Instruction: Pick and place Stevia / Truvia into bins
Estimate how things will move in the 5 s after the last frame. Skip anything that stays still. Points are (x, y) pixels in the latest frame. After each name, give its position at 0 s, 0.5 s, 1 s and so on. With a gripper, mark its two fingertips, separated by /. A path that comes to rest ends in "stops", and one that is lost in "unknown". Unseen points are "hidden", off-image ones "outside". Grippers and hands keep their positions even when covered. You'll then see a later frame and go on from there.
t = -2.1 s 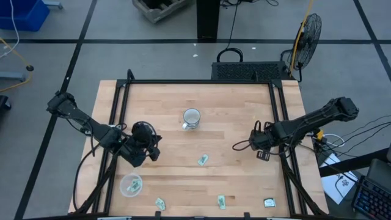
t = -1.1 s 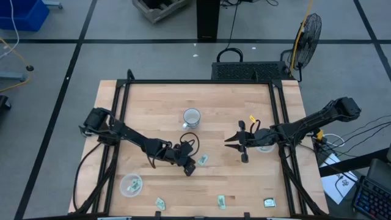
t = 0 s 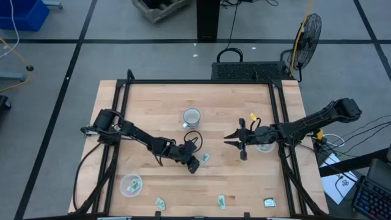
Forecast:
light green sweetener packet: (204, 159) (205, 158) (205, 156) (205, 156) (205, 156) (205, 156) (205, 156) (205, 156) (204, 154) (198, 157) (168, 177)
robot's left gripper: (196, 162)/(197, 163) (198, 158)/(200, 162) (198, 156)/(200, 158) (198, 155)/(200, 157) (200, 152)/(202, 156) (205, 152)/(206, 157) (202, 151)/(203, 157) (203, 153)/(204, 159) (201, 152)/(202, 158) (199, 158)/(199, 159) (166, 174)/(166, 176)

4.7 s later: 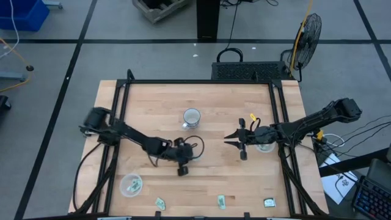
light green sweetener packet: (195, 158) (150, 189) (132, 184) hidden hidden (133, 185) stops
robot's left gripper: (192, 158)/(192, 160) (148, 191)/(149, 191) (124, 190)/(124, 190) (126, 183)/(129, 186) (135, 185)/(138, 188) (162, 176)/(163, 180) (170, 165)/(170, 170) (171, 162)/(172, 166) stops
robot's right gripper: (224, 141)/(224, 138) (225, 142)/(225, 139) (225, 141)/(225, 138) (225, 141)/(225, 138) (222, 145)/(222, 142) (219, 163)/(217, 157) (249, 198)/(245, 193) (272, 201)/(276, 197) stops

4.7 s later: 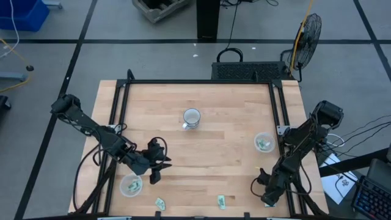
dark-edged sweetener packet: (269, 202) (269, 202) (258, 186) (246, 169) (248, 152) (261, 142) (261, 142) hidden hidden (262, 141) (262, 141)
robot's left gripper: (171, 160)/(172, 165) (172, 160)/(172, 165) (172, 160)/(172, 165) (172, 159)/(172, 164) (172, 159)/(172, 164) (172, 156)/(173, 161) (172, 156)/(173, 161) (172, 156)/(173, 161) (165, 183)/(166, 188) (158, 203)/(158, 207) (156, 195)/(156, 199)
robot's right gripper: (273, 203)/(277, 198) (271, 202)/(273, 199) (262, 200)/(262, 200) (238, 174)/(238, 174) (250, 143)/(250, 143) (265, 136)/(265, 136) (266, 139)/(266, 137) (244, 146)/(245, 141) (225, 146)/(225, 141) stops

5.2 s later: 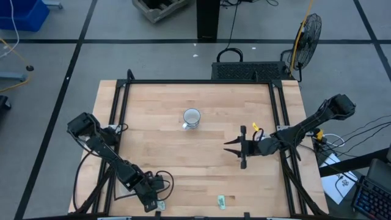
light green sweetener packet: (160, 205) (160, 205) (160, 205) (161, 205) (161, 205) (160, 200) (146, 188) (132, 183) (131, 184) hidden (131, 186)
robot's left gripper: (156, 194)/(157, 199) (158, 197)/(159, 202) (158, 196)/(158, 201) (157, 200)/(157, 204) (159, 197)/(159, 202) (159, 198)/(159, 198) (149, 185)/(149, 185) (118, 187)/(118, 187) (124, 181)/(124, 181) (130, 180)/(131, 182) (152, 171)/(153, 173)
robot's right gripper: (224, 148)/(224, 144) (224, 148)/(224, 144) (224, 148)/(224, 144) (224, 148)/(224, 144) (224, 148)/(224, 143) (224, 148)/(224, 143) (224, 148)/(224, 144) (224, 148)/(224, 144) (224, 148)/(224, 144) (224, 154)/(224, 148) (224, 167)/(222, 160)

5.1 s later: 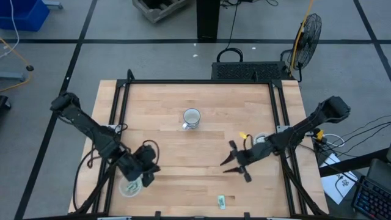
light green sweetener packet: (221, 202) (221, 202) (221, 201) (221, 200) (219, 201) (216, 199) (215, 193) (215, 190) stops
robot's left gripper: (159, 169)/(159, 170) (171, 155)/(172, 156) stops
robot's right gripper: (223, 172)/(221, 166) (223, 195)/(221, 189) (223, 198)/(220, 192) (223, 200)/(220, 194) (222, 202)/(218, 196) (218, 199)/(215, 194) (216, 189)/(215, 187) (222, 184)/(220, 180) (216, 197)/(211, 188) (214, 192)/(209, 182) (217, 192)/(213, 185)

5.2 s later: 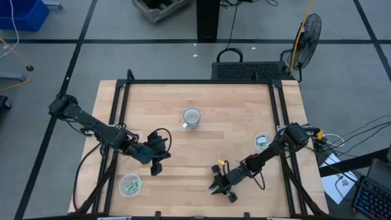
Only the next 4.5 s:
light green sweetener packet: (213, 189) hidden (261, 144) hidden hidden hidden (263, 145) stops
robot's left gripper: (171, 155)/(171, 156) (171, 155)/(171, 156) (171, 154)/(171, 155) (171, 153)/(171, 155) (171, 153)/(171, 155) (167, 152)/(167, 154) (137, 129)/(137, 130) (141, 147)/(140, 148) (115, 133)/(114, 135) (137, 143)/(136, 144)
robot's right gripper: (216, 191)/(214, 187) (227, 163)/(227, 161) (259, 136)/(260, 135) (264, 143)/(265, 139) (264, 148)/(266, 141) (259, 145)/(261, 138) (264, 143)/(262, 136) (271, 148)/(266, 141) (274, 148)/(269, 140) (275, 147)/(270, 139)

